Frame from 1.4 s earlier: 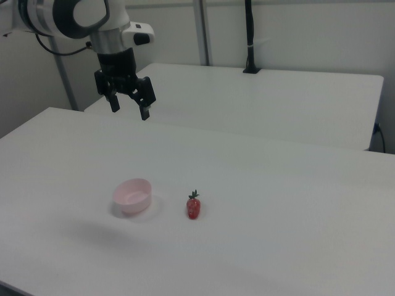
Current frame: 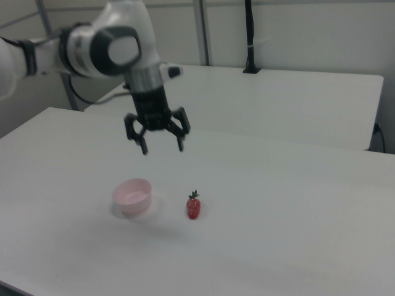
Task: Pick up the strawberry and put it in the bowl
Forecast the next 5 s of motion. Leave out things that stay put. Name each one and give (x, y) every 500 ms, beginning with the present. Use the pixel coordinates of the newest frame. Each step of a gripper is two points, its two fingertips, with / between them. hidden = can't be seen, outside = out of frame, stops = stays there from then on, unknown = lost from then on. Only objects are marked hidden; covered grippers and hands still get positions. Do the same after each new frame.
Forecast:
red strawberry: (193, 207) (193, 207) (193, 207) (190, 205) (184, 202) (145, 180) (131, 183) (128, 188) (127, 193) (127, 197) (127, 197)
gripper: (181, 149)/(148, 153) (208, 181)/(177, 184) (211, 200)/(183, 202) (205, 209)/(184, 209) (194, 206)/(181, 206) (154, 184)/(142, 184) (139, 189)/(128, 188) (144, 181)/(120, 177) (140, 136)/(117, 133) (125, 121)/(102, 114) (143, 113)/(117, 107)

